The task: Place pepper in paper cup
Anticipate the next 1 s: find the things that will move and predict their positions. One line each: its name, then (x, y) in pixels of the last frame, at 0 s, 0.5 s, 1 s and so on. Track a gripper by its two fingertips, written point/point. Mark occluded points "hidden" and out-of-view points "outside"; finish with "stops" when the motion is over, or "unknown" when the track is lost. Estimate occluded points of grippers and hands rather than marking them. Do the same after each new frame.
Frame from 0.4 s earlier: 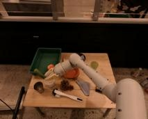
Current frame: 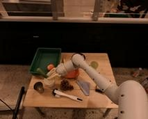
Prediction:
green pepper: (42, 73) (43, 77) (48, 79)
robot gripper: (47, 79)/(47, 75) (48, 81)/(46, 78) (49, 86)/(47, 71)

